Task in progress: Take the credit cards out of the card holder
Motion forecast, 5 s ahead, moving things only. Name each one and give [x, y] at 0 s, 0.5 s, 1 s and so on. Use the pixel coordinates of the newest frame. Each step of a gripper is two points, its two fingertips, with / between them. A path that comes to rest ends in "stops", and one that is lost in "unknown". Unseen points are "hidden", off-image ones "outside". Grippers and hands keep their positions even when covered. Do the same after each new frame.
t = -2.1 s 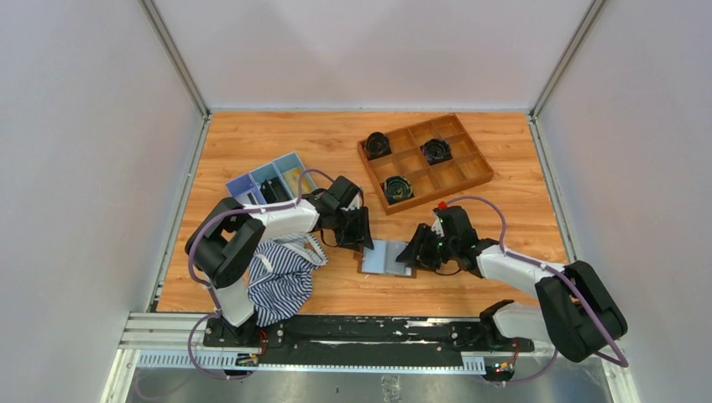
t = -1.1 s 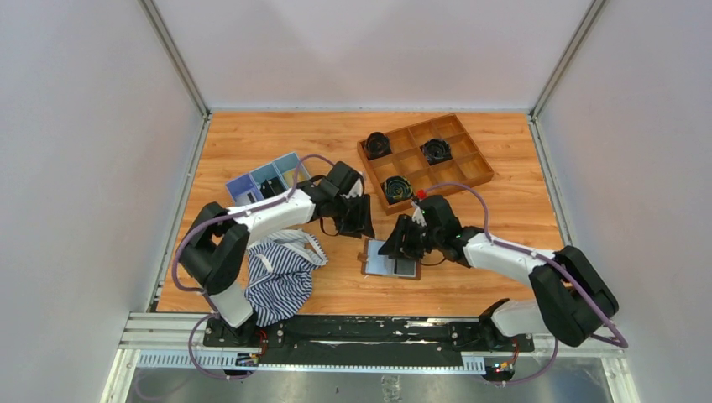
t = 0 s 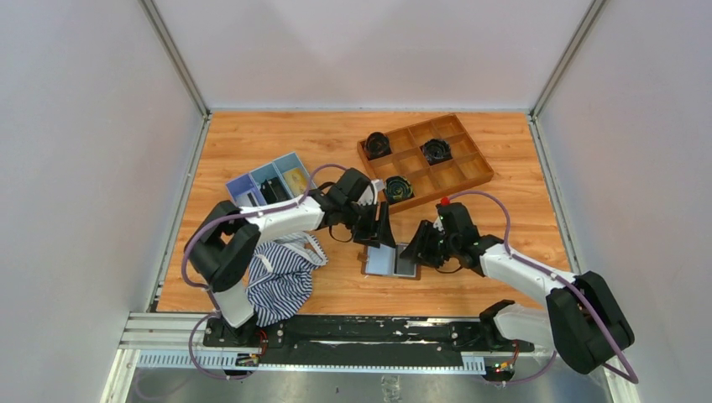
robot's left gripper: [381, 246]/[395, 245] [393, 257]/[407, 256] [391, 258]/[406, 257] [390, 258]/[404, 257] [389, 258]/[403, 258] [388, 258]/[402, 258] [388, 258]/[401, 258] [388, 257]/[401, 257] [386, 256]/[400, 257] [390, 251]/[402, 251] [391, 251]/[401, 251]

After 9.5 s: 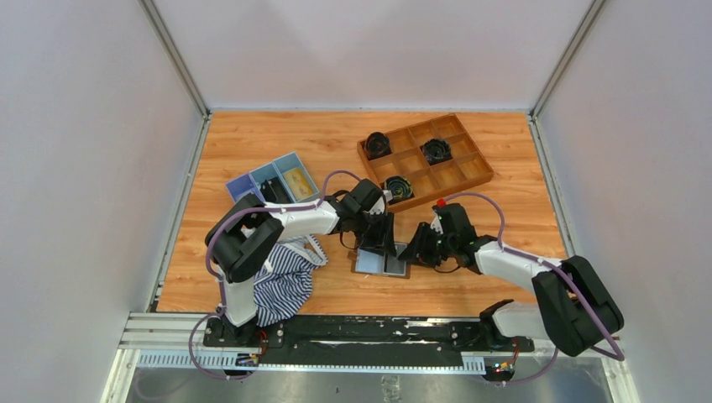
black credit card: [394, 260] [393, 261] [393, 261] [393, 262] [392, 262] [392, 262] [391, 262] [388, 262] [386, 260] [383, 257] [377, 252]
robot's left gripper: [384, 254]/[396, 254] [384, 254]/[395, 254] [384, 254]/[395, 254] [383, 255]/[394, 255] [383, 255]/[394, 255] [383, 255]/[394, 255] [383, 255]/[394, 255] [383, 254]/[394, 254] [385, 252]/[385, 252] [383, 248]/[383, 248] [374, 245]/[374, 245]
robot's right gripper: [399, 257]/[406, 260] [398, 256]/[405, 259] [400, 252]/[406, 255] [401, 249]/[407, 252] [397, 253]/[403, 255] [397, 257]/[403, 259] [396, 257]/[402, 260] [393, 257]/[398, 260] [391, 258]/[397, 260] [388, 256]/[393, 259] [387, 256]/[391, 258]

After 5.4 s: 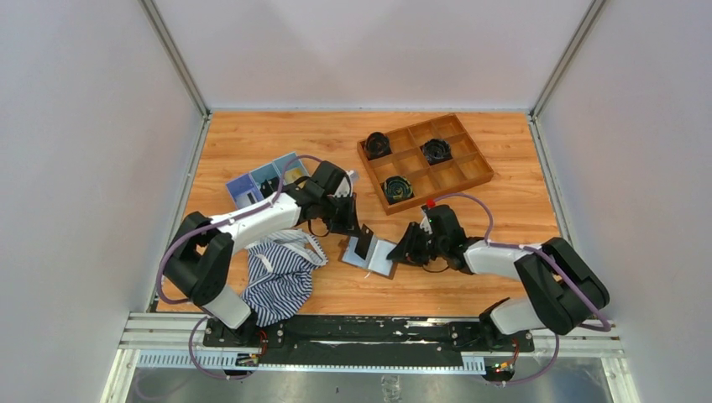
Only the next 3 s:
black credit card: [364, 242] [337, 229] [298, 207] [274, 194] [275, 194] [275, 194] hidden
robot's left gripper: [361, 235]/[361, 235] [333, 204]/[333, 204] [263, 176]/[263, 176] [270, 187]/[270, 187] [258, 177]/[267, 170] [274, 174]/[285, 170] [299, 198]/[312, 200]
robot's right gripper: [389, 257]/[393, 259] [398, 261]/[405, 264] [402, 263]/[411, 266] [402, 265]/[411, 268] [399, 263]/[407, 265] [396, 255]/[410, 259] [432, 214]/[458, 217]

